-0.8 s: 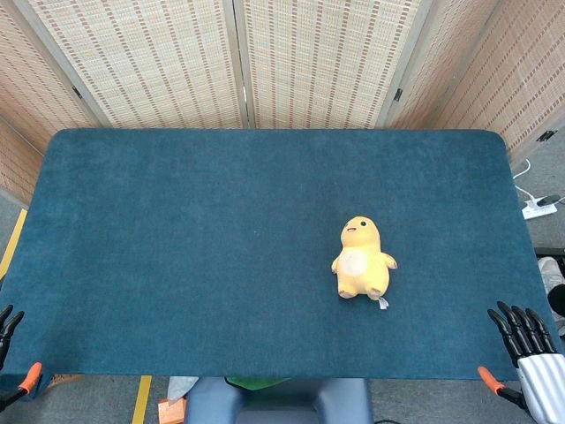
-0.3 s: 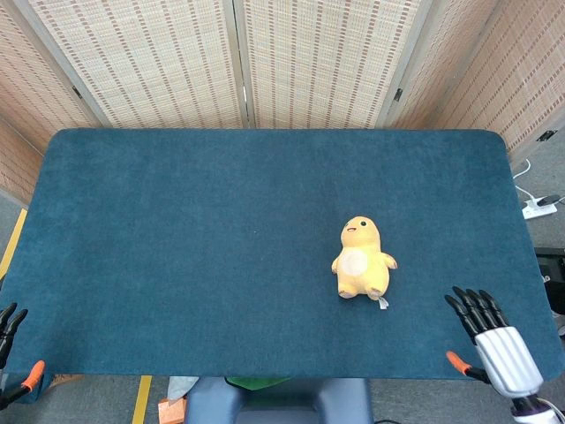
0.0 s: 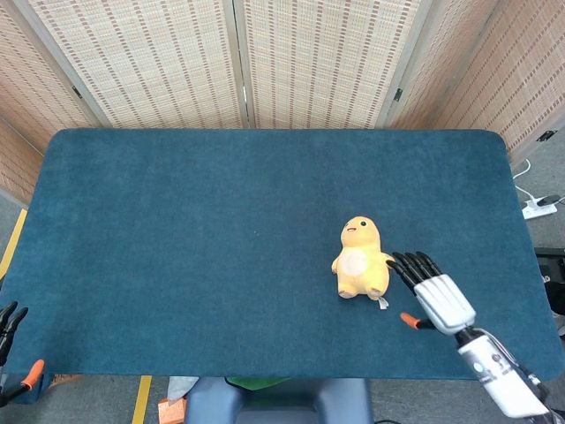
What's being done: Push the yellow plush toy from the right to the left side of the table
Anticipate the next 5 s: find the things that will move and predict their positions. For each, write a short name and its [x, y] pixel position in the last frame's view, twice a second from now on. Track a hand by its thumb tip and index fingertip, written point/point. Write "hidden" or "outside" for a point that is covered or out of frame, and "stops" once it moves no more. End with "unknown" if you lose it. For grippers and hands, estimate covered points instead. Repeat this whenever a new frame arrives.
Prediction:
yellow plush toy: [362, 259] [360, 260] [318, 287] [292, 302] [289, 302] [289, 301] [289, 301] [289, 301] [288, 302] [277, 301] [212, 302]
left robot hand: [41, 361]/[27, 308] [30, 355]/[25, 308] [30, 355]/[24, 308] [31, 356]/[24, 309] [34, 357]/[27, 311] [85, 361]/[87, 313] [183, 358]/[204, 314] [263, 348]/[298, 310] [284, 340]/[321, 304] [277, 337]/[303, 309] [214, 341]/[237, 316]
right robot hand: [402, 314]/[387, 261] [376, 301]/[355, 252] [338, 319]/[310, 285] [312, 328]/[285, 301] [315, 333]/[285, 295] [385, 352]/[368, 298] [469, 371]/[474, 310] [509, 373]/[526, 310] [514, 374]/[531, 310] [508, 377]/[523, 313] [489, 380]/[497, 316]

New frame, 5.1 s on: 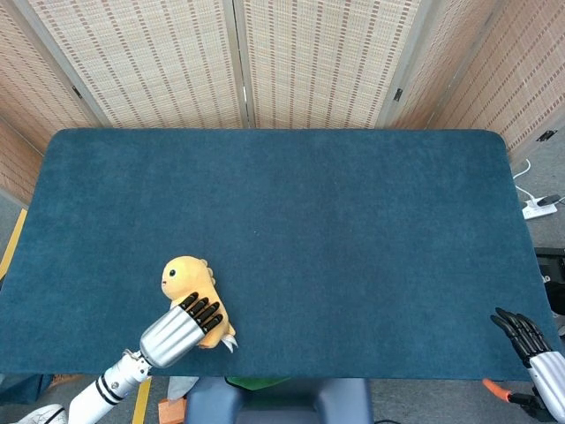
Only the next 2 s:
yellow plush toy: [197, 302] [165, 299] [156, 303] [161, 299] [163, 297]
left robot hand: [199, 342]/[222, 317] [165, 335]/[189, 306] [149, 343]/[181, 305] [140, 352]/[166, 304] [79, 354]/[79, 298]
right robot hand: [485, 381]/[491, 316] [465, 383]/[467, 319] [461, 383]/[462, 320] [459, 390]/[459, 326] [468, 376]/[470, 317]

